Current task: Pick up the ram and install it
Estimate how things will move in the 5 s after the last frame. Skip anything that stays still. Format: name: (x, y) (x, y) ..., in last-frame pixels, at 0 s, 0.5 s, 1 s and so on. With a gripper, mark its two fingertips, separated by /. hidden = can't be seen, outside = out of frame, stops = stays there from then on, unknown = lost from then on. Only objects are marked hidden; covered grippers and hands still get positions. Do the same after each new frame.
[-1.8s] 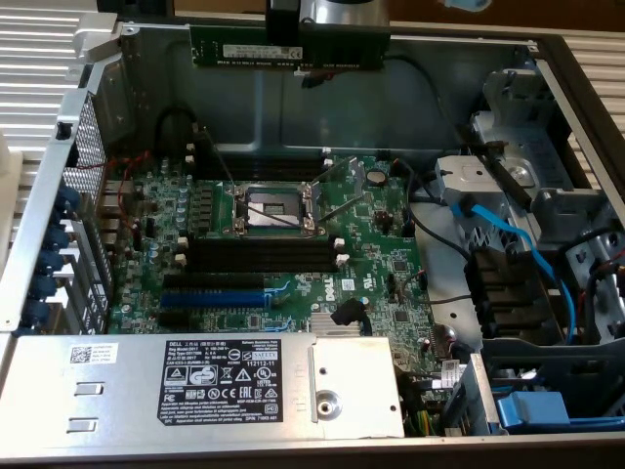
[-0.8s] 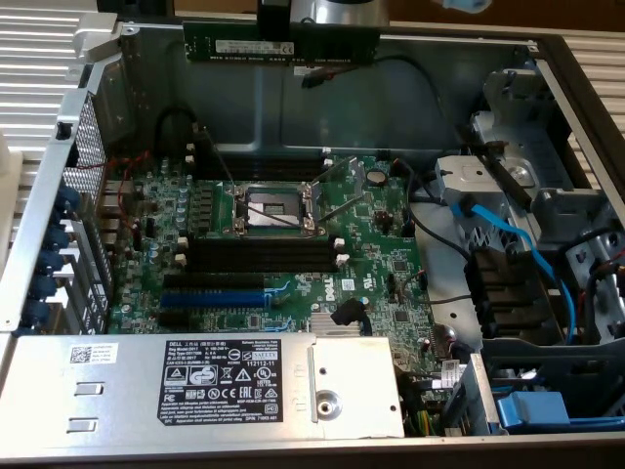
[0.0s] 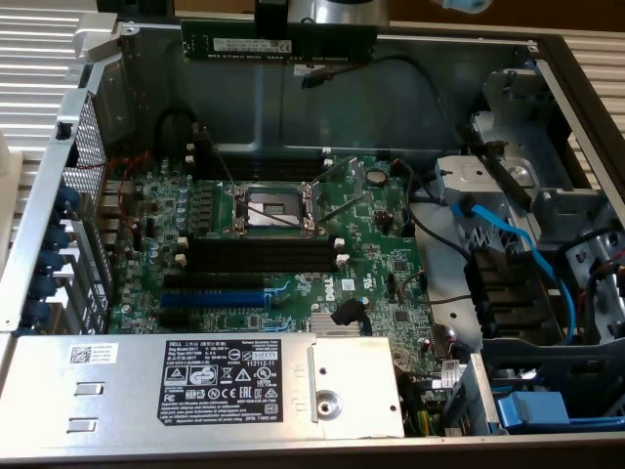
green RAM stick: (278, 41) (275, 42) (272, 42) (269, 43) (266, 43) (265, 53) (265, 58) (264, 63) (263, 70) (262, 77) (262, 83)
gripper: (272, 30)/(272, 33) (270, 30)/(271, 33) (269, 30)/(269, 33) (262, 26)/(262, 28) (259, 33)/(259, 35) (259, 42)/(259, 44) (259, 49)/(259, 51) (258, 53)/(258, 55) (257, 60)/(257, 62) (257, 67)/(257, 69) (256, 75)/(256, 77)

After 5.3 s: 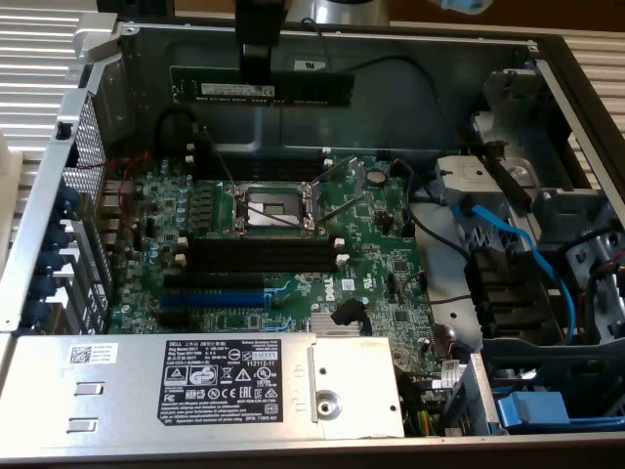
green RAM stick: (262, 87) (262, 96) (262, 104) (263, 114) (267, 124) (269, 134) (269, 147) (270, 159) (272, 171) (272, 179) (271, 187)
gripper: (256, 77)/(256, 79) (256, 83)/(256, 85) (256, 91)/(256, 94) (256, 105)/(256, 108) (263, 115)/(263, 118) (263, 125)/(263, 127) (264, 136)/(264, 139) (264, 151)/(264, 154) (267, 162)/(267, 165) (268, 171)/(268, 173) (264, 179)/(264, 182)

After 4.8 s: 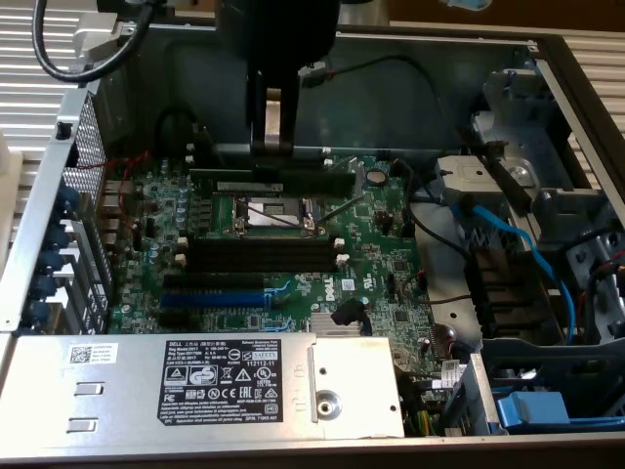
green RAM stick: (272, 184) (268, 191) (267, 200) (268, 210) (268, 214) (269, 220) (268, 227) (266, 231) (265, 232) stops
gripper: (267, 176)/(267, 178) (261, 184)/(261, 187) (261, 192)/(261, 195) (262, 202)/(262, 205) (264, 207)/(264, 210) (264, 213)/(264, 215) (263, 220)/(263, 222) (262, 225)/(262, 228) (260, 224)/(260, 227) (257, 226)/(257, 229) (255, 228)/(255, 231)

